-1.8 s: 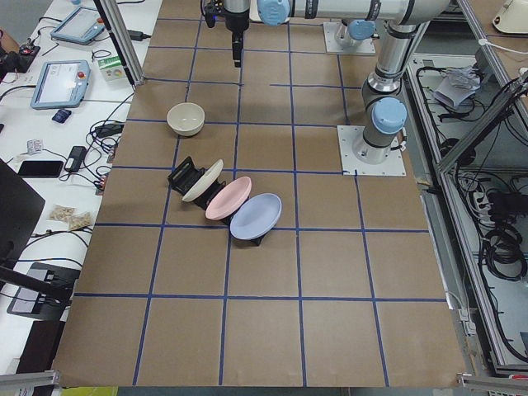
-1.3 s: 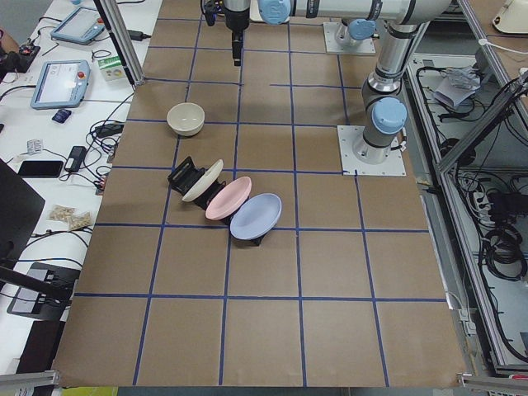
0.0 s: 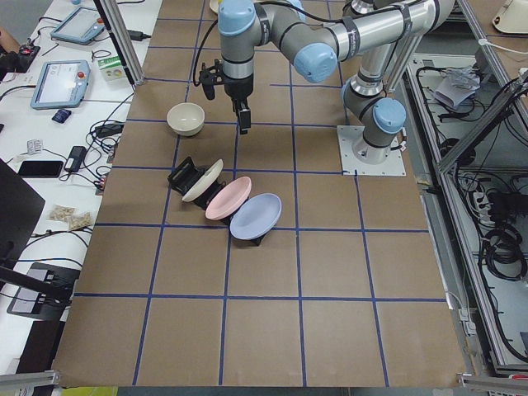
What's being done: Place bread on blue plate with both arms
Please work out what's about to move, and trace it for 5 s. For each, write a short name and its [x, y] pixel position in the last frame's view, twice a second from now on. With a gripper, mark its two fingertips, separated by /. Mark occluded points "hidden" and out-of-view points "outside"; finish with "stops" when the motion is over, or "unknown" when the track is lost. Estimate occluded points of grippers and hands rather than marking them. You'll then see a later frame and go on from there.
blue plate: [256, 216] [256, 216] [256, 216] [256, 216] [256, 216] [257, 217] [259, 217] [268, 215] [262, 173] [251, 119] [246, 97]
robot's left gripper: [244, 134]/[237, 114] [262, 183]/[249, 162] [275, 219]/[259, 200] [277, 232]/[262, 215] [273, 229]/[268, 224] [270, 227]/[270, 227] [272, 230]/[272, 230] [283, 233]/[283, 233] [287, 190]/[287, 190] [255, 122]/[255, 122] [235, 84]/[235, 84]

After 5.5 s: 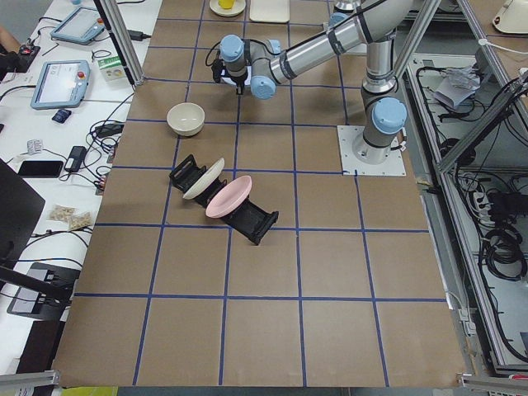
yellow ridged bread: hidden hidden [252, 10] [249, 30] [247, 50] [248, 69] [248, 74] stops
robot's left gripper: [244, 89]/[244, 89] [247, 90]/[247, 90] [241, 94]/[241, 86] [230, 86]/[231, 67] [237, 67]/[239, 50] [246, 66]/[248, 50] stops
robot's right gripper: outside [253, 1]/outside [250, 19]/[250, 18] [245, 38]/[245, 37] [244, 61]/[244, 60] [247, 74]/[247, 72] [248, 77]/[248, 75] [247, 79]/[248, 69] [239, 56]/[241, 44] [245, 18]/[249, 8] outside

